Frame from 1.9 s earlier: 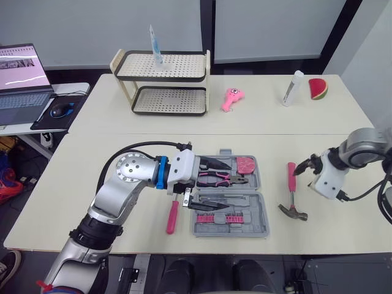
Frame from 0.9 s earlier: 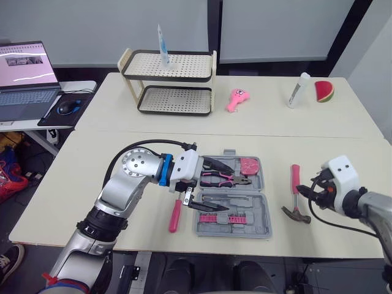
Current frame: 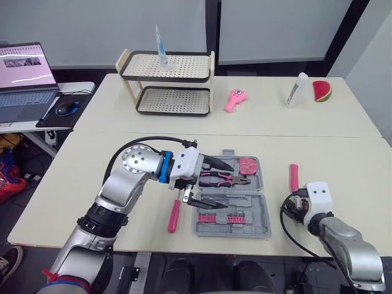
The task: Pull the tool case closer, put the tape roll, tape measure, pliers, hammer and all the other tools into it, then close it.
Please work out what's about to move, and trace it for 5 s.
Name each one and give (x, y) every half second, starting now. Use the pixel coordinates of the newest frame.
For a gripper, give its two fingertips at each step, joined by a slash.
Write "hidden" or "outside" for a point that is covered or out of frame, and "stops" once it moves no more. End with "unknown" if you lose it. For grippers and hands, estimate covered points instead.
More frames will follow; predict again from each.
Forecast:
pink-handled hammer: (294, 193) (292, 192) (278, 187) (253, 195) (236, 202) (232, 205) (231, 206) stops
left gripper: (234, 170)/(228, 207) (234, 170)/(228, 207) (209, 171)/(205, 207) (187, 182)/(183, 219) (178, 190)/(174, 226) (177, 189)/(172, 226) (177, 190)/(172, 227) (176, 190)/(172, 227) (176, 191)/(171, 228) (177, 191)/(173, 228) (181, 189)/(176, 227)
right gripper: (299, 202)/(282, 208) (296, 204)/(286, 210) (282, 191)/(281, 195) (261, 194)/(262, 198) (246, 200)/(247, 205) (240, 202)/(241, 207) (240, 204)/(240, 208) (239, 205)/(240, 210) (239, 206)/(239, 211) (238, 205)/(238, 211) (225, 193)/(225, 201)

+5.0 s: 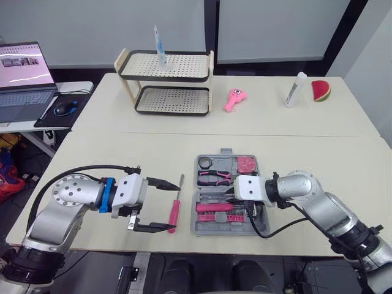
left gripper: (181, 189)/(176, 227) (180, 192)/(176, 230) (173, 187)/(171, 222) (165, 181)/(167, 214) (134, 179)/(138, 207) (116, 179)/(123, 204) (121, 184)/(133, 208) (125, 202)/(141, 225) (155, 197)/(177, 209) (163, 206)/(186, 211) (173, 204)/(184, 203)
right gripper: (225, 193)/(225, 201) (220, 202)/(221, 205) (225, 195)/(226, 198) (230, 187)/(232, 192) (274, 179)/(274, 198) (293, 171)/(292, 198) (258, 158)/(258, 188) (227, 160)/(231, 195) (231, 162)/(233, 196) stops

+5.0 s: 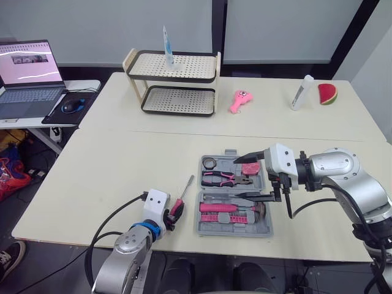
pink-handled screwdriver: (179, 202) (166, 200) (168, 197) (192, 198) (212, 210) (232, 223) (232, 225) stops
left gripper: (173, 204)/(184, 203) (162, 200)/(168, 205) (165, 194)/(168, 203) (188, 192)/(190, 204) (206, 204)/(209, 216) (225, 216)/(227, 228) (226, 219)/(228, 230) (228, 220)/(230, 232) (232, 216)/(231, 228) (232, 217)/(231, 225) (231, 222)/(230, 225)
right gripper: (233, 162)/(235, 195) (236, 162)/(237, 195) (241, 162)/(243, 195) (248, 168)/(250, 201) (252, 178)/(254, 212) (255, 189)/(259, 224) (254, 194)/(259, 229) (255, 192)/(258, 228) (255, 192)/(259, 227) stops

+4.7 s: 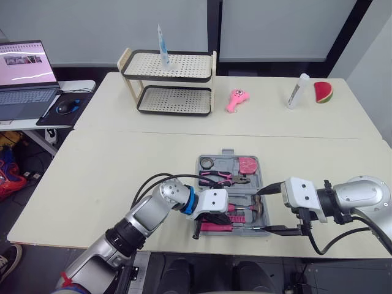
pink-handled hammer: (230, 208) (230, 208) (230, 208) (230, 208) (230, 208) (231, 210) (232, 217) (234, 223) stops
pink-handled screwdriver: (232, 228) (232, 228) (231, 227) (231, 227) (231, 227) (231, 230) (233, 238) (234, 245) stops
grey tool case: (230, 195) (230, 195) (230, 195) (230, 195) (230, 195) (231, 198) (233, 204) (234, 210) stops
pink and black pliers: (224, 179) (224, 179) (224, 179) (224, 179) (224, 179) (224, 181) (225, 186) (227, 192) stops
pink tape measure: (247, 165) (247, 165) (247, 165) (247, 165) (247, 165) (248, 167) (250, 172) (252, 177) stops
black tape roll: (206, 164) (206, 164) (206, 164) (206, 164) (206, 164) (206, 165) (207, 170) (208, 174) stops
left gripper: (231, 221)/(231, 224) (230, 222)/(230, 226) (198, 187)/(197, 190) (194, 188)/(193, 191) (201, 188)/(200, 191) (202, 190)/(201, 193) (203, 196)/(201, 199) (204, 201)/(202, 204) stops
right gripper: (256, 194)/(260, 229) (258, 192)/(263, 225) (274, 182)/(273, 195) (267, 190)/(267, 195) (262, 194)/(263, 197) (261, 195)/(262, 199) (263, 199)/(264, 203) (266, 203)/(266, 207) stops

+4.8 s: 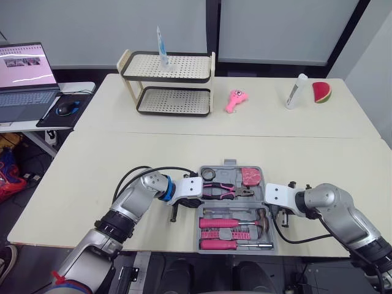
grey tool case: (235, 209) (236, 210) (237, 210) (236, 209) (236, 209) (236, 209) (236, 209) (235, 209) (234, 207) (232, 206) (233, 219)
left gripper: (204, 202)/(202, 205) (205, 201)/(203, 204) (205, 201)/(203, 204) (205, 198)/(203, 201) (214, 201)/(213, 204) (225, 224)/(224, 228) (227, 229)/(225, 232) (228, 233)/(227, 236) (227, 233)/(226, 236) (213, 221)/(211, 225) (187, 219)/(185, 223)
right gripper: (264, 202)/(265, 205) (265, 202)/(266, 206) (268, 202)/(269, 206) (276, 195)/(276, 198) (280, 178)/(277, 182) (267, 179)/(267, 180) (256, 171)/(255, 173) (247, 163)/(247, 165) (252, 154)/(252, 156) (254, 149)/(256, 155) (259, 177)/(262, 186)

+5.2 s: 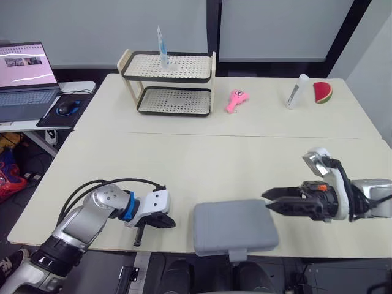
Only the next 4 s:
left gripper: (176, 223)/(175, 226) (187, 227)/(186, 230) (194, 224)/(193, 227) (197, 220)/(196, 223) (199, 220)/(197, 224) (201, 223)/(200, 226) (202, 222)/(201, 226) (182, 190)/(183, 200) (153, 157)/(161, 178)
right gripper: (262, 195)/(265, 206) (269, 213)/(270, 222) (272, 224)/(273, 230) (272, 224)/(273, 229) (274, 224)/(274, 228) (277, 225)/(277, 229) (278, 227)/(280, 232) (290, 199)/(290, 207) (306, 169)/(299, 190)

